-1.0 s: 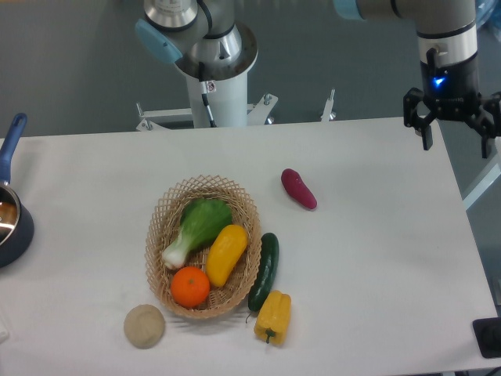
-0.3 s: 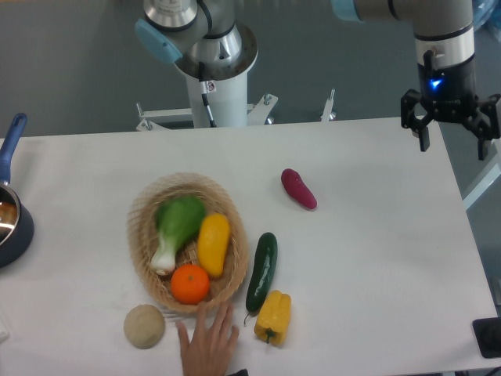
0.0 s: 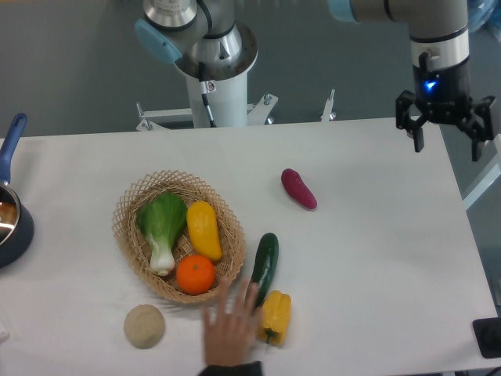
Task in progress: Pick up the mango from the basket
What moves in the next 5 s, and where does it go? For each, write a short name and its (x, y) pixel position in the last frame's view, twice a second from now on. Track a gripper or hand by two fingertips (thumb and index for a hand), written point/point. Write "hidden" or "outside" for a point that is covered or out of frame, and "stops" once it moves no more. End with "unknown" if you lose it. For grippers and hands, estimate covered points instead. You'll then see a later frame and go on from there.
yellow mango: (204, 230) (204, 230) (204, 230) (204, 230) (204, 230) (204, 230) (204, 230) (204, 230) (203, 232) (204, 237) (227, 236)
yellow bell pepper: (273, 317) (296, 304) stops
human hand: (204, 306)/(225, 279) (272, 311)/(309, 291) outside outside outside outside outside outside outside outside outside
gripper: (484, 150)/(429, 144) (432, 168)/(379, 163) (342, 198)/(294, 191) (270, 221)/(225, 216) (242, 233)/(200, 227) (229, 241)/(188, 233) (229, 239)/(188, 232) (233, 236)/(194, 229) (228, 238)/(198, 233) (224, 239)/(203, 235) (236, 234)/(213, 231)

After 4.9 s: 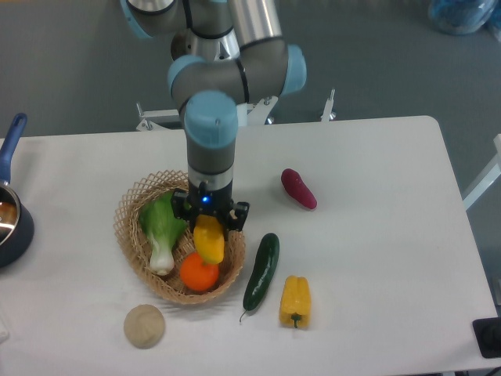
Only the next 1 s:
yellow mango: (208, 236) (292, 235) (375, 231)
gripper: (228, 236)/(206, 232) (304, 233)/(276, 234) (414, 238)/(381, 239)

